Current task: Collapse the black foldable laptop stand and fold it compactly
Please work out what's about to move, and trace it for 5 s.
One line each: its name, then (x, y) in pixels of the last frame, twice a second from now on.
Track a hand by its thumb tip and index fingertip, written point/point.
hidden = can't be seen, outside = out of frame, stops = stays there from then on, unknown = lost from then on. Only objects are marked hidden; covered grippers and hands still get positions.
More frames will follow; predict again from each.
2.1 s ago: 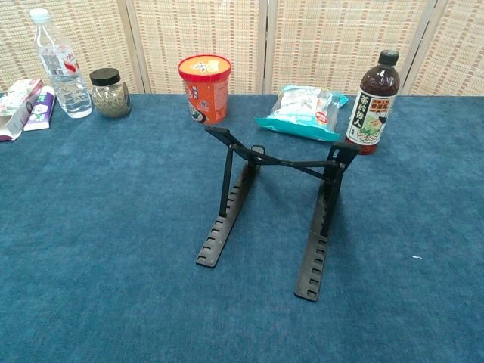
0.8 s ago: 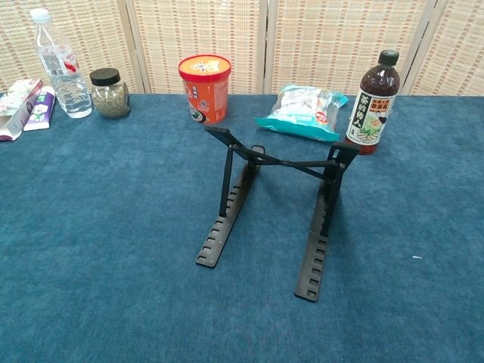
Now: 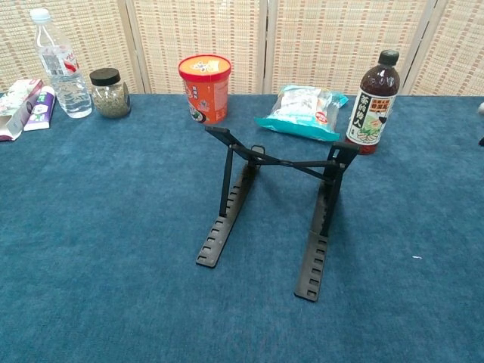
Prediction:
black foldable laptop stand: (280, 194) (280, 194) (280, 194) (286, 169) (290, 159) stops
right robot hand: (482, 219)/(479, 110) (470, 280)/(370, 173) (370, 265)/(288, 175) (346, 184)/(294, 103) (352, 144)/(316, 70) (367, 163)/(323, 90) (376, 195)/(322, 125) (368, 205)/(314, 140) (357, 206)/(307, 144) (355, 202)/(308, 143) (348, 198)/(293, 129)

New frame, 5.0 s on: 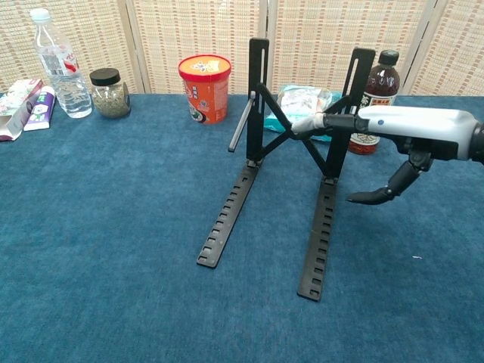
black foldable laptop stand: (290, 157) (290, 157) (290, 157) (290, 157) (290, 157) (290, 157) (290, 157) (290, 157) (290, 158) (290, 158) (283, 184)
right robot hand: (348, 198)/(293, 129) (280, 160)/(229, 88) (228, 161)/(191, 98) (225, 172)/(194, 118) (231, 174)/(206, 122) (231, 172)/(209, 120) (236, 153)/(208, 92) (291, 111)/(255, 32) (364, 96)/(329, 8) (365, 114)/(330, 28) (397, 138)/(327, 32)

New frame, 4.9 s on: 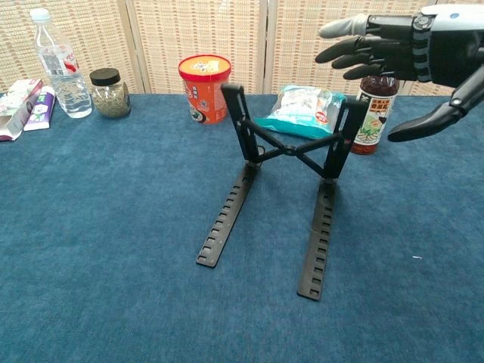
black foldable laptop stand: (285, 177) (276, 210) (274, 217) (274, 217) (274, 217) (268, 216) (242, 213) (232, 210) stops
left robot hand: outside outside (0, 132)/(8, 62) (0, 127)/(11, 55) outside outside outside outside (32, 155)/(65, 87) (96, 175)/(137, 112) (132, 191)/(171, 125)
right robot hand: (389, 137)/(320, 33) (428, 142)/(356, 31) (437, 171)/(361, 80) (395, 191)/(327, 120) (352, 195)/(293, 133) (329, 195)/(275, 135) (298, 183)/(249, 123) (299, 165)/(249, 97) (325, 162)/(263, 84) (317, 191)/(243, 116) (296, 214)/(214, 151)

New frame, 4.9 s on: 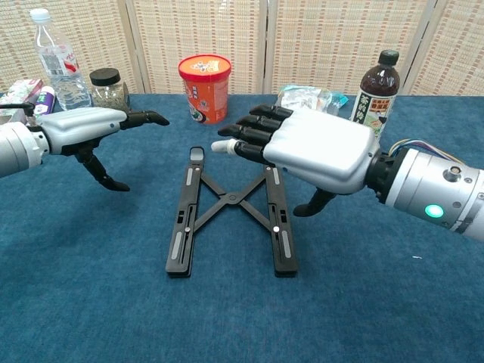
black foldable laptop stand: (232, 210) (232, 210) (232, 210) (232, 210) (232, 210) (230, 210) (229, 207) (229, 205) (223, 202) (218, 201) (217, 201)
left robot hand: (128, 189)/(168, 123) (149, 197)/(184, 133) (153, 200)/(186, 137) (157, 199)/(188, 137) (162, 198)/(191, 137) (171, 198)/(200, 137) (179, 198)/(208, 137) (184, 197)/(213, 136) (190, 197)/(218, 135) (184, 191)/(214, 129) (147, 168)/(176, 102)
right robot hand: (295, 212)/(213, 147) (299, 225)/(220, 166) (299, 230)/(220, 175) (295, 230)/(218, 177) (292, 231)/(214, 180) (289, 231)/(209, 181) (284, 228)/(205, 178) (275, 223)/(195, 173) (264, 217)/(186, 166) (258, 216)/(180, 162) (266, 214)/(180, 152)

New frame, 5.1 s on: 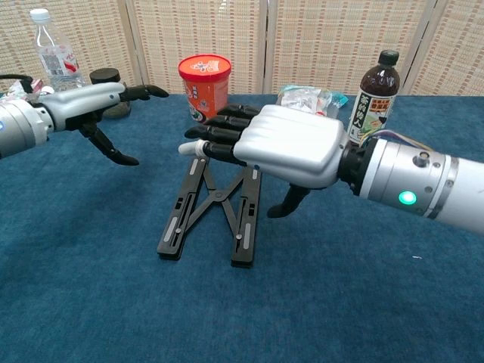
black foldable laptop stand: (217, 201) (217, 201) (217, 201) (216, 201) (211, 201) (205, 198) (203, 197) (203, 196) (205, 194) stops
left robot hand: (138, 163)/(167, 95) (93, 147)/(119, 78) (84, 145)/(104, 77) (76, 146)/(95, 79) (75, 144)/(92, 77) (72, 147)/(88, 79) (74, 149)/(92, 82) (76, 150)/(93, 82) (75, 150)/(93, 82) (76, 149)/(94, 80) (78, 147)/(97, 76)
right robot hand: (268, 214)/(180, 149) (268, 209)/(168, 175) (264, 232)/(167, 211) (254, 241)/(158, 226) (244, 247)/(148, 230) (234, 244)/(140, 226) (228, 240)/(135, 221) (219, 238)/(132, 218) (210, 232)/(146, 221) (211, 225)/(150, 211) (221, 213)/(135, 180)

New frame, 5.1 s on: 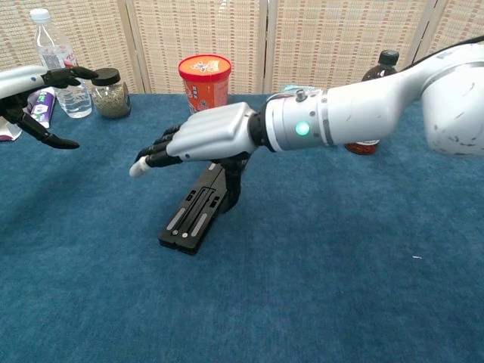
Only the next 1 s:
left robot hand: (78, 146)/(98, 76) (68, 142)/(89, 68) (26, 150)/(48, 73)
right robot hand: (223, 211)/(132, 174) (312, 150)/(240, 81) (460, 119)/(410, 27)

